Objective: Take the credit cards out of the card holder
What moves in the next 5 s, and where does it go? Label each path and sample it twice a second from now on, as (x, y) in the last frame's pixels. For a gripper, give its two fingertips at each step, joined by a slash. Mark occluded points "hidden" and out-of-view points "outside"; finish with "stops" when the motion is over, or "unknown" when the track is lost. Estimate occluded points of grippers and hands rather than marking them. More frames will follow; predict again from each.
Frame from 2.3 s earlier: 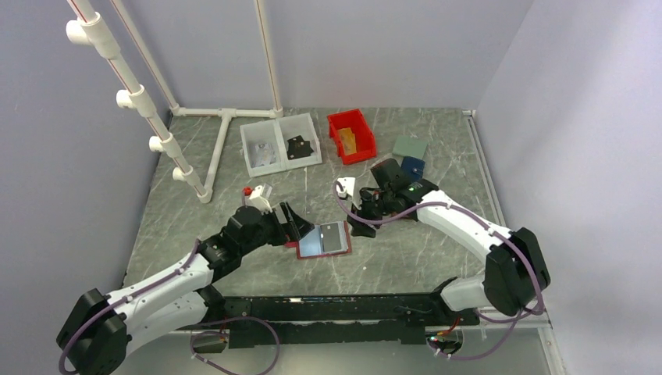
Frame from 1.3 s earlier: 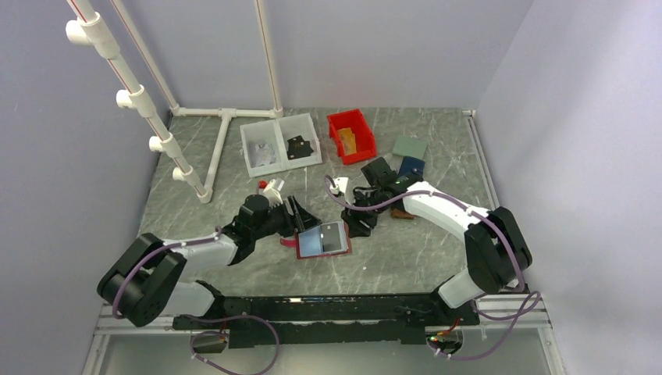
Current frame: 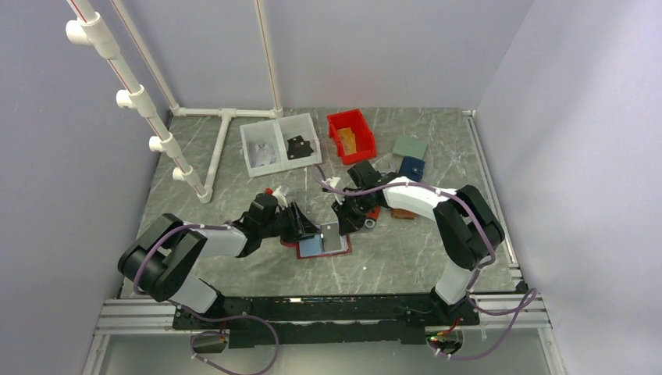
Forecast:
left gripper: (320, 231)/(311, 237) (319, 233)/(312, 238) (319, 236)/(313, 239) (317, 235)/(313, 239) (316, 233)/(311, 238) (316, 232)/(312, 237) (319, 238)/(314, 242) (319, 241)/(315, 244) (324, 243)/(320, 247) (325, 245)/(321, 249) (317, 240)/(313, 244)

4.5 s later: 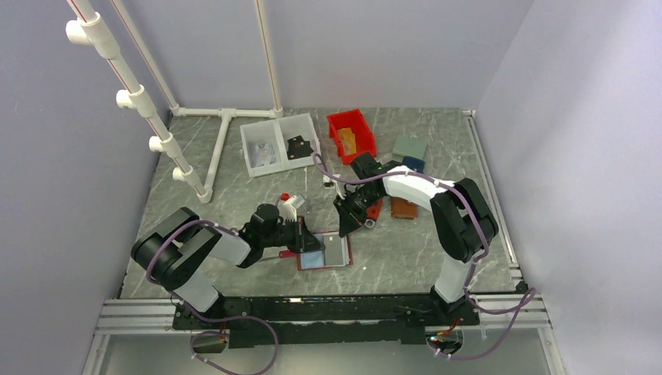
red card holder: (324, 251) (319, 249) (319, 249) (319, 250) (319, 250) (316, 249) (313, 249) (311, 248) stops
black credit card: (333, 250) (328, 249) (327, 249) (325, 250) (324, 249) (322, 248) (320, 248) (318, 247) (315, 247) stops
left gripper: (325, 246)/(321, 250) (317, 240)/(313, 244) (317, 239)/(312, 243) (318, 239)/(313, 244) (322, 240)/(317, 244) (318, 240)/(314, 244) (313, 240)/(309, 244) (311, 240)/(307, 244) (307, 239)/(304, 243) (302, 241)/(299, 244) (301, 243)/(298, 246)
right gripper: (340, 236)/(345, 234) (340, 237)/(345, 235) (338, 240)/(343, 238) (334, 248)/(339, 245) (334, 248)/(339, 245) (332, 248)/(338, 245) stops

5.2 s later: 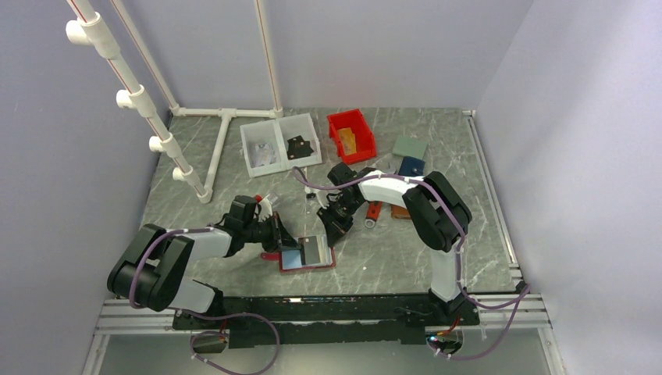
black credit card: (310, 251) (309, 251) (307, 251) (303, 248) (303, 246) (304, 245) (305, 244) (303, 241) (313, 213) (318, 159) (306, 132)
left gripper: (300, 244)/(297, 248) (300, 246)/(297, 249) (297, 246)/(294, 249) (296, 242)/(293, 245) (297, 239)/(293, 242) (298, 238)/(294, 241) (298, 237)/(295, 240) (296, 234)/(293, 237) (294, 227)/(283, 237) (290, 223)/(274, 237) (285, 218)/(270, 231)
right gripper: (330, 247)/(334, 243) (330, 247)/(334, 243) (330, 247)/(334, 243) (332, 244)/(339, 240) (332, 243)/(341, 239) (320, 232)/(336, 226) (307, 228)/(325, 222) (306, 229)/(316, 226) (319, 203)/(324, 205) (325, 152)/(330, 156) (311, 126)/(315, 132)

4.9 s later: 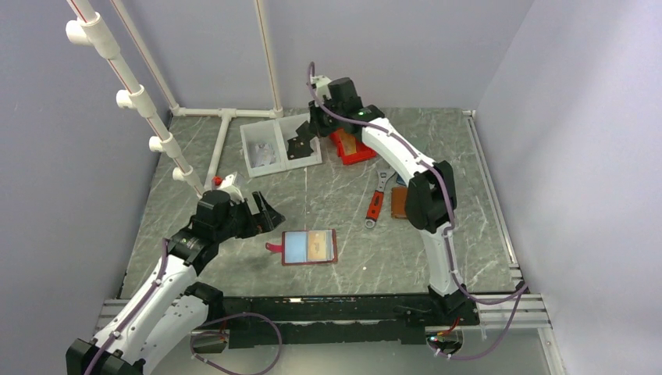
black credit card: (306, 132) (302, 132) (299, 141) (299, 143) stops
right gripper: (311, 126)/(316, 132) (306, 127)/(310, 133) (298, 137)/(304, 141) (295, 143)/(303, 147) (292, 149)/(302, 153) (290, 155)/(301, 159) (290, 151)/(303, 156) (291, 146)/(306, 153) (292, 148)/(308, 154) (313, 167)/(334, 172) (357, 191)/(383, 202)

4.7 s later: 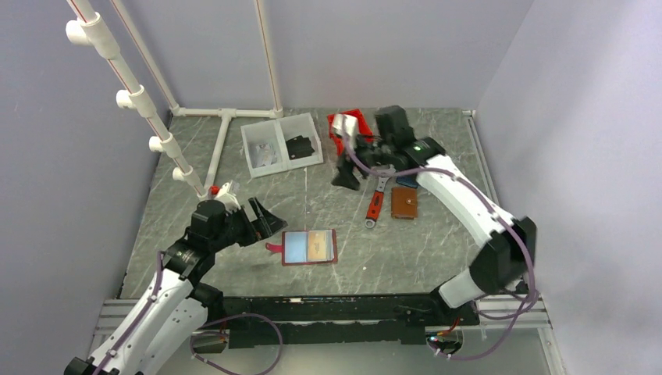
left gripper: (287, 223)/(269, 237) (289, 223)/(268, 239) (292, 228)/(270, 243) (295, 233)/(273, 246) (299, 235)/(276, 247) (301, 232)/(277, 245) (314, 237)/(295, 244) (323, 241)/(308, 244) (328, 244)/(316, 246) stops
right gripper: (332, 183)/(358, 190) (376, 195)/(400, 209) (385, 194)/(410, 210) (385, 199)/(411, 214) (379, 208)/(406, 221) (365, 223)/(392, 232) (351, 233)/(376, 237) (345, 234)/(370, 237) stops

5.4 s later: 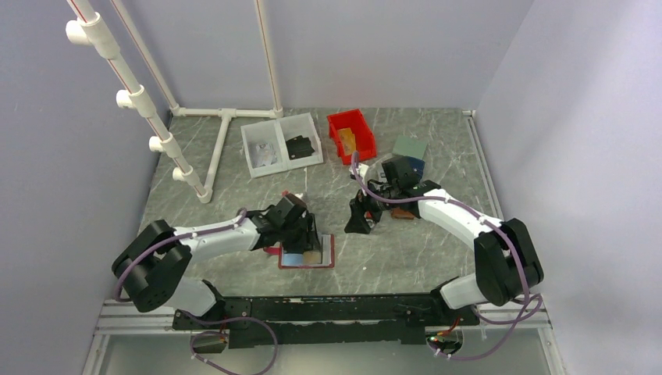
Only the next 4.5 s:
red card holder: (306, 251) (315, 250) stops
gold credit card: (312, 250) (321, 249) (324, 249) stops
right gripper: (344, 231)/(368, 233) (336, 234)/(357, 232) (333, 235)/(351, 233) (331, 235)/(346, 233) stops

